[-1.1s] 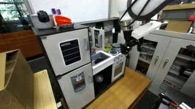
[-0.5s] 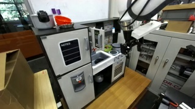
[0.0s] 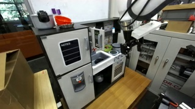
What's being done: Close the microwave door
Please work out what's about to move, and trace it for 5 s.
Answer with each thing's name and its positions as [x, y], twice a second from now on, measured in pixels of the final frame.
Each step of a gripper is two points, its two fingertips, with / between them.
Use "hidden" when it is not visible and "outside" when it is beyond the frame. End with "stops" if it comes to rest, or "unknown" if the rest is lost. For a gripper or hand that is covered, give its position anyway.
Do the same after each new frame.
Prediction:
grey toy microwave door: [95, 37] [95, 37] [95, 37] [95, 37] [96, 36] [97, 35] [98, 34] [97, 33] stops
black robot gripper: [128, 58]/[140, 51] [126, 57]/[138, 50] [116, 47]/[127, 41] [106, 37]/[117, 33] [104, 35]/[115, 31] [102, 33]/[113, 29] [105, 30]/[114, 27] [105, 29]/[115, 26] [101, 34]/[112, 31] [96, 32]/[108, 29] [96, 32]/[108, 29]

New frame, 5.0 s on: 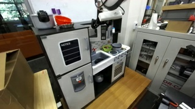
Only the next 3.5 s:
black robot gripper: [96, 32]/[108, 29] [96, 33]/[107, 30] [95, 33]/[106, 31] [97, 31]/[103, 30] [98, 29]/[100, 29] [97, 28]/[98, 28] [95, 28]/[96, 28] [95, 28]/[96, 28]

